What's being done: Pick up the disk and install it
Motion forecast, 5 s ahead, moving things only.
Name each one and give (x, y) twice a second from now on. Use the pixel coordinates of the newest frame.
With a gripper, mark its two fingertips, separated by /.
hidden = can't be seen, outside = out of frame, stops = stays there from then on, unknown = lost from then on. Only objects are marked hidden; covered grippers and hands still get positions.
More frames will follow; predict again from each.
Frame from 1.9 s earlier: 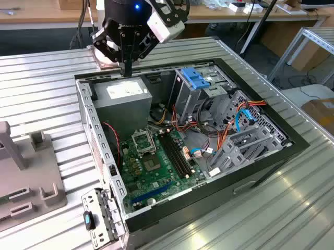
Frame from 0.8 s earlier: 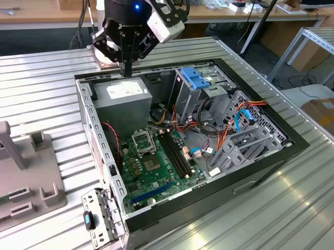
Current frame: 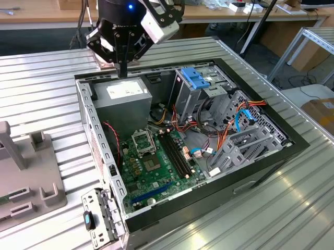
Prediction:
gripper: (122, 76)/(122, 76) (119, 77)/(119, 77) (116, 77)/(116, 77) (112, 78)/(111, 78) (107, 79)/(107, 79) (104, 80)/(103, 80) (100, 80)/(100, 80) (97, 81)/(97, 81) (94, 81)/(94, 81) (91, 82)/(90, 82) (85, 83)/(84, 83)

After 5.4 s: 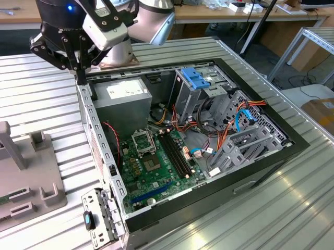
gripper: (82, 83)/(82, 83) (80, 84)/(80, 84) (77, 84)/(77, 84) (72, 85)/(72, 85) (62, 87)/(62, 87) (56, 88)/(55, 88) (47, 90)/(47, 90) (47, 90)/(46, 90) (42, 91)/(41, 91) (35, 92)/(35, 92) (31, 93)/(30, 93)

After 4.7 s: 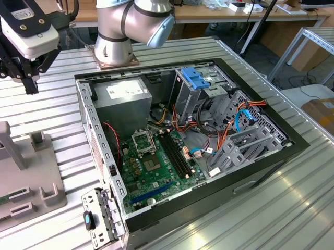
gripper: (33, 92)/(33, 92) (31, 93)/(30, 93) (30, 93)/(30, 93) (30, 93)/(30, 93) (28, 93)/(27, 93) (23, 94)/(23, 94) (21, 95)/(21, 95) (18, 95)/(18, 95) (18, 95)/(17, 95) (17, 95)/(16, 95) (15, 96)/(15, 96)

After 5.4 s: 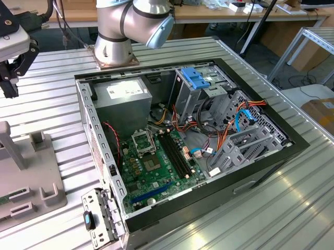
gripper: (15, 96)/(14, 96) (13, 96)/(13, 96) (13, 96)/(12, 96) (11, 96)/(10, 97) (10, 97)/(10, 97) (10, 97)/(9, 97) (9, 97)/(9, 97) (8, 97)/(7, 97) (3, 98)/(3, 98) outside outside

